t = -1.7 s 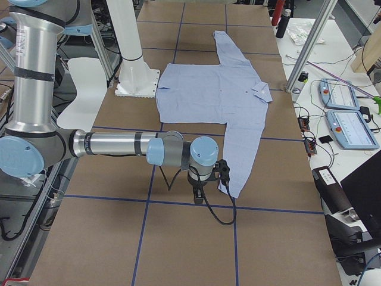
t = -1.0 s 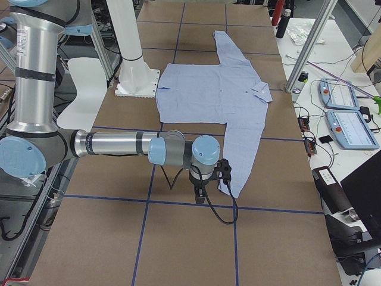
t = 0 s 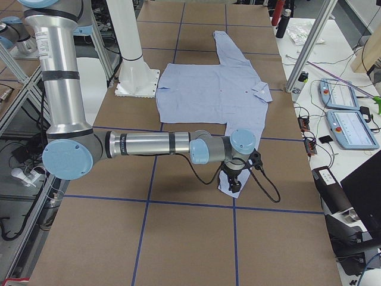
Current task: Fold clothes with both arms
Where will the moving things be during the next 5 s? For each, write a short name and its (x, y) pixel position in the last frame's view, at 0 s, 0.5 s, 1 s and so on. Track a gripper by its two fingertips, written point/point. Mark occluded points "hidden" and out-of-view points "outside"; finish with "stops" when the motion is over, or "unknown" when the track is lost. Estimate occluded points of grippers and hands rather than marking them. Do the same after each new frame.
light blue long-sleeved shirt: (220, 104) (220, 104) (220, 104) (220, 104) (220, 104) (220, 104) (220, 103) (220, 101) (219, 97) (218, 93) (216, 90)
robot's right gripper: (223, 170)/(230, 189) (228, 178)/(233, 196) (223, 179)/(228, 196) (223, 175)/(228, 192) (222, 177)/(227, 193) (221, 179)/(225, 195) (224, 182)/(226, 189) (232, 178)/(232, 180) (239, 159)/(239, 161) (255, 111)/(256, 113) (251, 70)/(252, 72)

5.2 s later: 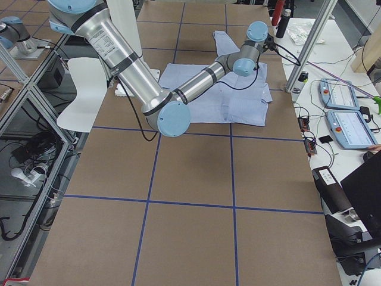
robot's left gripper: outside/(226, 0) outside/(225, 0) outside/(225, 0) outside/(225, 0) outside/(225, 0) outside/(225, 0) outside/(225, 1) (228, 2)/(226, 6) (224, 14)/(225, 20) (221, 26)/(222, 31) (220, 29)/(221, 34)
robot's right gripper: (247, 65)/(248, 67) (241, 68)/(242, 69) (239, 72)/(240, 73) (235, 73)/(237, 74) (230, 68)/(237, 75) (232, 71)/(240, 77) (233, 76)/(240, 84) (235, 78)/(241, 87) (234, 75)/(238, 87) (231, 77)/(234, 90) (231, 78)/(234, 90)

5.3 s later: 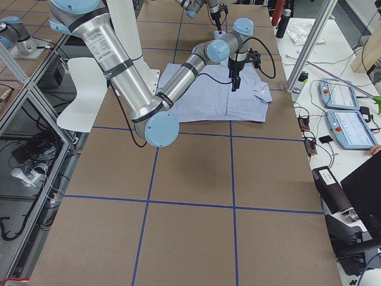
robot's left gripper: (219, 31)/(220, 35) (217, 32)/(218, 36) (216, 32)/(216, 35) (215, 32)/(216, 35) (215, 33)/(215, 35) (215, 34)/(215, 34) (218, 28)/(218, 28) (230, 21)/(230, 21) (239, 21)/(239, 21) (239, 31)/(239, 31) (242, 42)/(242, 42)
robot's right gripper: (230, 79)/(233, 91) (230, 79)/(233, 91) (230, 79)/(233, 92) (230, 79)/(233, 92) (230, 79)/(233, 92) (230, 80)/(233, 92) (231, 81)/(233, 94) (225, 91)/(227, 104) (218, 111)/(220, 125) (217, 118)/(220, 132) (218, 117)/(221, 132)

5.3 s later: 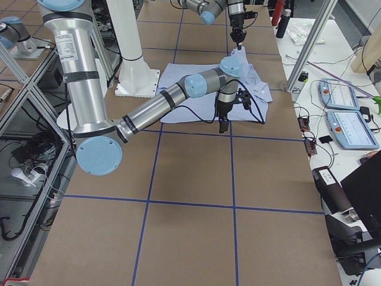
robot's left gripper: (239, 51)/(239, 51) (233, 79)/(233, 79) (233, 92)/(233, 92) (225, 90)/(227, 92) (222, 87)/(224, 89) (225, 89)/(229, 91) (227, 91)/(230, 93) (230, 91)/(232, 92) (235, 89)/(237, 90) (233, 91)/(235, 91) (231, 92)/(233, 93)

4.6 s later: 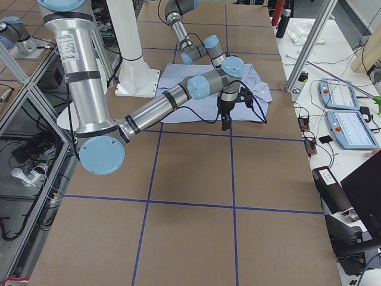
robot's left gripper: (233, 91)/(235, 92) (231, 92)/(233, 93) (233, 91)/(234, 91) (237, 85)/(237, 85) (237, 85)/(237, 85) (233, 90)/(233, 90) (225, 97)/(225, 97) (223, 97)/(222, 99) (221, 92)/(220, 95) (219, 76)/(219, 79) (215, 52)/(213, 55)
robot's right gripper: (220, 115)/(224, 130) (221, 115)/(224, 130) (221, 115)/(224, 130) (221, 115)/(224, 130) (221, 115)/(224, 130) (221, 116)/(224, 131) (221, 116)/(224, 131) (221, 116)/(224, 131) (220, 115)/(223, 130) (216, 106)/(218, 122) (200, 105)/(200, 120)

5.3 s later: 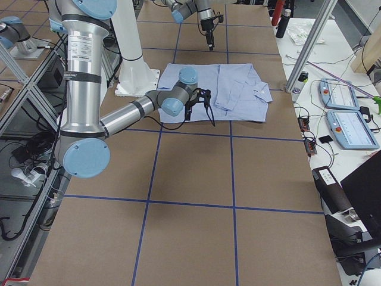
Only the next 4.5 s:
robot's left gripper: (213, 48)/(212, 51) (213, 48)/(211, 51) (212, 48)/(211, 51) (212, 48)/(211, 51) (212, 48)/(211, 51) (212, 48)/(211, 51) (212, 48)/(211, 51) (212, 48)/(211, 51) (212, 48)/(211, 52) (198, 54)/(198, 59)
robot's right gripper: (191, 104)/(189, 119) (175, 108)/(173, 121) (168, 112)/(165, 123) (166, 115)/(164, 124) (165, 117)/(163, 124) (164, 119)/(162, 124) (163, 120)/(162, 124) (163, 120)/(163, 120) (163, 117)/(163, 117) (165, 113)/(165, 114)

